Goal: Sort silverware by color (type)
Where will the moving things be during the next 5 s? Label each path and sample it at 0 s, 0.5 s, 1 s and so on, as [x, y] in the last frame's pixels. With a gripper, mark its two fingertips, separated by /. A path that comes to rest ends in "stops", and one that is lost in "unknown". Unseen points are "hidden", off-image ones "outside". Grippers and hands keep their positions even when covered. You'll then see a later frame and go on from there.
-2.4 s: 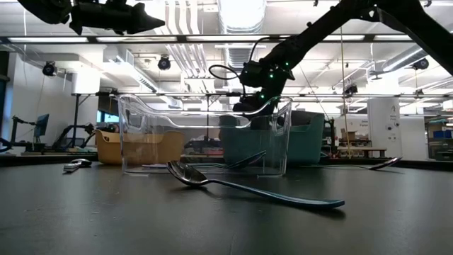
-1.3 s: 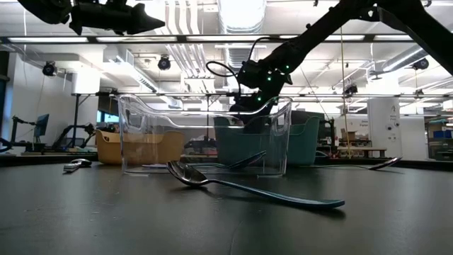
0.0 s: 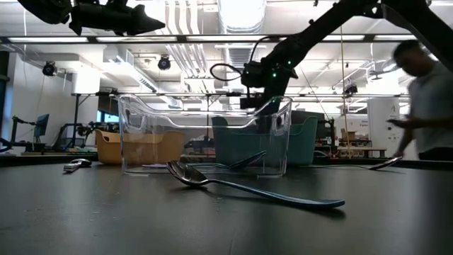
robot's right gripper: [256, 145]/[256, 145] [259, 153]/[259, 153] [257, 153]/[257, 153] [257, 152]/[257, 151] [273, 148]/[272, 148] [273, 150]/[271, 150] [276, 159]/[273, 158] [277, 163]/[276, 163] [275, 157]/[275, 157] [267, 153]/[267, 153] [269, 154]/[268, 154]

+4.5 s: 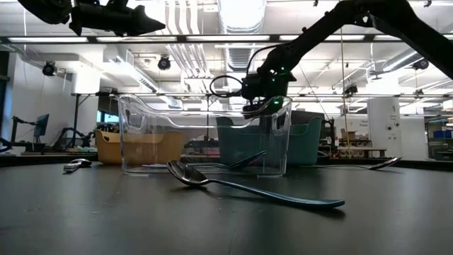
robot's left gripper: [158, 28]/[163, 27] [158, 28]/[163, 27] [158, 29]/[163, 26] [168, 26]/[168, 15] [175, 15]/[173, 1] [175, 7]/outside [176, 14]/[175, 2] stops
robot's right gripper: [267, 153]/[267, 153] [269, 154]/[268, 154] [267, 146]/[266, 146] [254, 114]/[254, 114] [273, 91]/[273, 91] [304, 101]/[304, 101] [340, 127]/[340, 127] [354, 151]/[354, 151] [345, 157]/[345, 157] [351, 165]/[348, 163] [351, 172]/[350, 169]

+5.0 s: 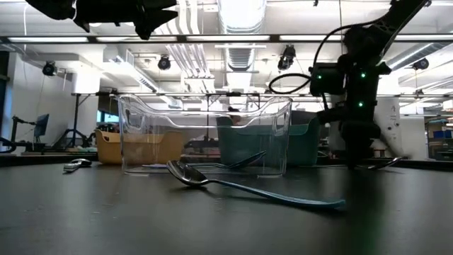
iridescent purple-blue spoon: [360, 165] [360, 165] [354, 152] [326, 113] [280, 81] [243, 75] [216, 77] [202, 90] [204, 97] [214, 106] [210, 106]
robot's left gripper: [176, 14]/[175, 4] [176, 14]/[175, 4] [176, 14]/[175, 4] [176, 15]/[175, 6] [171, 21]/[171, 15] [166, 32]/[167, 26] [163, 30]/[164, 24] [156, 26]/[156, 20] stops
robot's right gripper: [351, 172]/[350, 169] [356, 177]/[356, 177] [352, 164]/[352, 164] [317, 117]/[317, 117] [274, 79]/[274, 79] [240, 77]/[240, 77] [215, 76]/[215, 76] [202, 90]/[202, 90] [203, 99]/[203, 99] [214, 108]/[214, 108] [209, 108]/[209, 108]

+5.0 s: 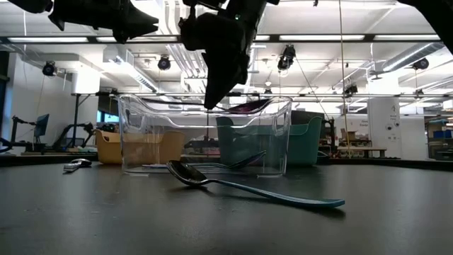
iridescent purple-blue spoon: [210, 106] [208, 122] [206, 132] [204, 132] [202, 136] [200, 140] [201, 143] [205, 143] [208, 144] [208, 151] [208, 154]
robot's right gripper: [209, 108]/[209, 108] [211, 135]/[211, 135] [204, 134]/[204, 134] [204, 135]/[204, 135] [203, 138]/[203, 138] [200, 144]/[200, 144] [201, 146]/[202, 146] [202, 145]/[202, 145] [207, 144]/[207, 144] [208, 157]/[208, 157] [208, 157]/[208, 157]

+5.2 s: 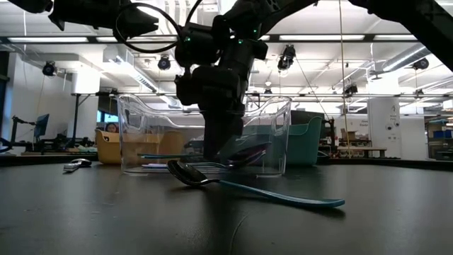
iridescent purple-blue spoon: [208, 154] [205, 164] stops
robot's right gripper: [207, 156]/[207, 157] [206, 155]/[209, 158] [200, 125]/[204, 131] [206, 92]/[211, 98] [248, 76]/[252, 81] [343, 82]/[348, 86] outside outside outside outside outside

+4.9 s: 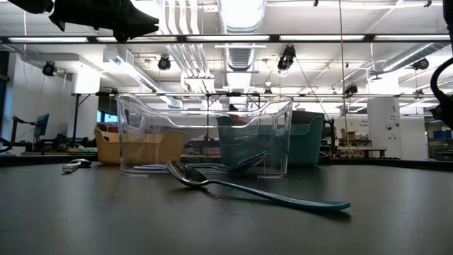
small silver spoon: hidden hidden hidden [309, 50] [261, 42] [222, 36] [216, 39] [211, 43] [207, 37] [202, 31] [200, 27]
robot's left gripper: [157, 29]/[157, 22] [157, 28]/[157, 22] [157, 28]/[157, 22] [157, 28]/[157, 21] [162, 37]/[162, 30] [182, 33]/[182, 25] [196, 45]/[200, 40] [207, 56]/[213, 52] [207, 60]/[210, 58] [209, 58]/[209, 58] [184, 48]/[184, 48]
robot's right gripper: outside outside [393, 90]/[394, 90] [281, 38]/[281, 38] [236, 12]/[237, 12] [219, 36]/[219, 36] [211, 37]/[211, 37] [210, 38]/[210, 38] [210, 38]/[210, 38] [208, 37]/[212, 41] [216, 44]/[223, 48]

